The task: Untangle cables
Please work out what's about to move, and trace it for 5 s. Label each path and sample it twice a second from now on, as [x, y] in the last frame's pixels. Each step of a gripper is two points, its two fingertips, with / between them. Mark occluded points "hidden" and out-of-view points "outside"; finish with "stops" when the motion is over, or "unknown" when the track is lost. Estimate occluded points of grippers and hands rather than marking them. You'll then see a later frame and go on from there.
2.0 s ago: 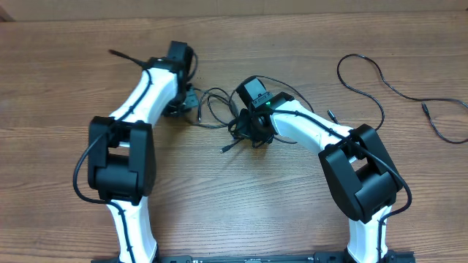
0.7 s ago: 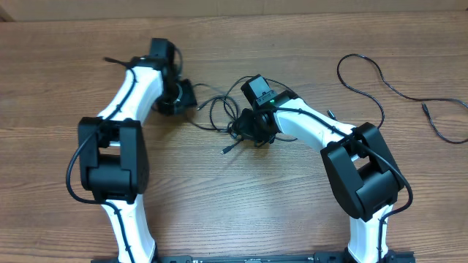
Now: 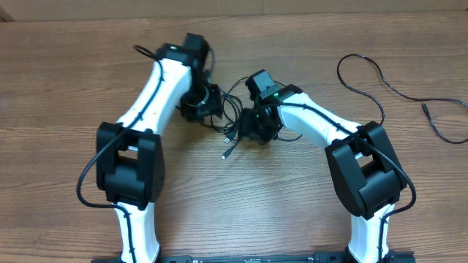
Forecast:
black cable with USB plug: [228, 121] [230, 119] [228, 119] [226, 119] [225, 119] [226, 119] [226, 119] [220, 117] [197, 117] [194, 123] [211, 127]
thin black cable: [260, 110] [263, 110] [262, 109] [261, 108] [260, 107] [260, 107] [260, 107] [259, 109] [247, 112] [244, 110] [248, 114]
robot's left gripper: [204, 121]/[220, 116] [216, 139]/[227, 135] [210, 135]/[219, 132] [200, 130]/[209, 128] [198, 130]/[208, 127] [208, 132]/[220, 129] [211, 133]/[223, 129] [205, 134]/[212, 132] [170, 129]/[177, 127] [179, 136]/[187, 133] [172, 132]/[179, 130]
robot's right gripper: [241, 135]/[250, 137] [248, 130]/[256, 131] [243, 131]/[252, 132] [230, 131]/[239, 131] [232, 131]/[240, 131] [242, 135]/[245, 136] [242, 134]/[249, 135] [239, 136]/[247, 137] [219, 132]/[226, 132] [197, 121]/[199, 121] [230, 126]/[231, 126]

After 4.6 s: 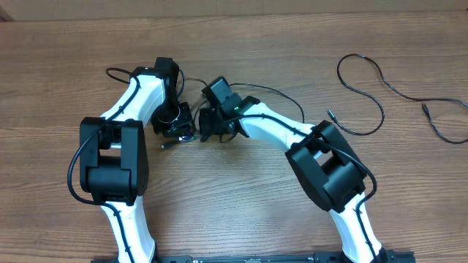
black cable with USB plug: [193, 124] [215, 127] [222, 127] [223, 126] [224, 127] [229, 127] [236, 127] [242, 127] [245, 128] stops
thin black cable: [244, 110] [249, 115] [253, 116] [254, 116] [256, 117] [259, 117] [262, 117] [265, 118] [267, 118] [270, 118] [273, 117]
robot's left gripper: [179, 136]/[186, 134] [172, 131]/[179, 129] [184, 131]/[186, 130] [177, 124]/[187, 120] [185, 134]/[188, 133] [202, 134]/[202, 134] [209, 130]/[209, 130] [213, 125]/[213, 125] [215, 124]/[215, 124] [215, 125]/[215, 125] [222, 116]/[222, 116]
robot's right gripper: [202, 126]/[203, 126] [236, 127]/[238, 127] [277, 117]/[280, 118] [242, 122]/[248, 122] [223, 127]/[229, 126] [214, 129]/[223, 130] [218, 126]/[224, 128] [224, 128]/[231, 129] [225, 128]/[233, 130] [233, 122]/[241, 124] [240, 118]/[247, 122]

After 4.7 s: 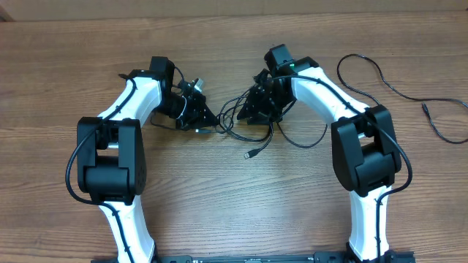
black cable with USB plug: [246, 128] [248, 127] [249, 126] [249, 126] [250, 127] [250, 127] [252, 132] [252, 134] [249, 134] [242, 137] [239, 137]
robot's left gripper: [218, 123]/[218, 123] [223, 115]/[223, 115] [224, 115]/[224, 115] [225, 114]/[225, 114] [229, 111]/[229, 111] [230, 109]/[230, 109] [230, 118]/[230, 117] [233, 111]/[233, 111] stops
robot's right gripper: [240, 119]/[247, 122] [239, 119]/[246, 123] [238, 121]/[244, 124] [237, 122]/[242, 124] [233, 119]/[236, 121] [243, 123]/[246, 124] [241, 118]/[246, 116] [244, 134]/[243, 128] [240, 128]/[239, 119] [234, 129]/[234, 129] [239, 130]/[238, 127]

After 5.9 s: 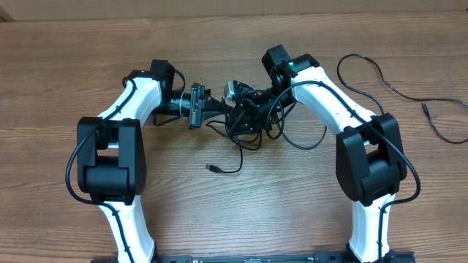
black cable with USB plug: [235, 137] [235, 136] [235, 136] [235, 136] [240, 133] [240, 132] [238, 131] [235, 130] [235, 129] [235, 127] [235, 124]
robot's left gripper: [233, 109]/[233, 109] [233, 109]/[233, 109] [233, 108]/[233, 107] [232, 106]/[232, 106] [230, 103]/[230, 103] [221, 99]/[221, 99] [223, 102]/[223, 91] [234, 104]/[234, 94] [234, 106]/[234, 90] [228, 103]/[228, 87] [224, 101]/[224, 86]
robot's right gripper: [230, 133]/[228, 125] [240, 127]/[238, 117] [228, 132]/[226, 125] [228, 128]/[228, 128] [244, 120]/[244, 119] [259, 118]/[259, 118] [247, 121]/[247, 121] [243, 118]/[243, 118] [245, 118]/[245, 118] [243, 109]/[243, 109] [242, 105]/[242, 105]

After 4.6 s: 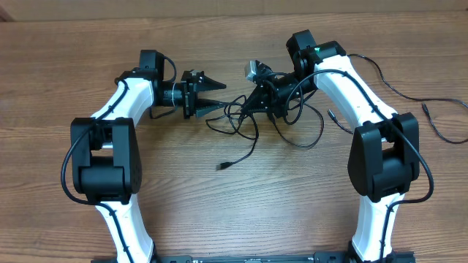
robot's left gripper: [227, 102]/[226, 86] [224, 101]/[224, 86] [224, 99]/[224, 90] [224, 95]/[224, 94] [224, 95]/[224, 95] [224, 96]/[224, 96] [225, 96]/[225, 96] [224, 96]/[224, 96] [221, 105]/[222, 86] stops
robot's right gripper: [243, 109]/[243, 109] [241, 103]/[241, 103] [231, 109]/[231, 109] [228, 112]/[228, 112] [230, 114]/[230, 114] [242, 109]/[242, 109] [249, 103]/[249, 103] [258, 98]/[258, 98] [244, 101]/[244, 101] [243, 109]/[243, 109] [241, 106]/[241, 106]

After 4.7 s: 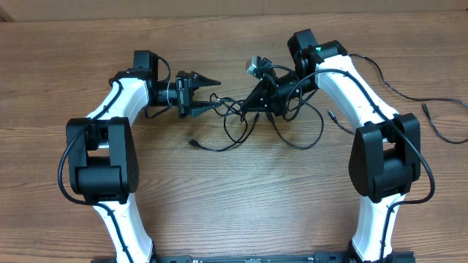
black cable with USB plug: [230, 124] [229, 126] [228, 126] [229, 126] [231, 123] [236, 127] [237, 137] [235, 150] stops
thin black cable: [271, 116] [270, 116] [270, 116] [270, 116] [268, 115] [268, 115] [265, 118] [260, 121] stops
robot's left gripper: [221, 102]/[220, 83] [221, 101]/[220, 84] [221, 93]/[221, 93] [220, 93]/[220, 93] [220, 93]/[220, 93] [219, 98]/[219, 95] [206, 118]/[215, 100] [190, 131]/[207, 113] [185, 119]/[190, 114] [204, 123]/[216, 118] [208, 124]/[219, 122]
robot's right gripper: [243, 107]/[243, 107] [235, 110]/[235, 110] [230, 112]/[230, 112] [231, 108]/[231, 108] [241, 101]/[241, 101] [246, 102]/[246, 102] [254, 112]/[254, 112] [252, 117]/[259, 116] [250, 123]/[262, 122] stops

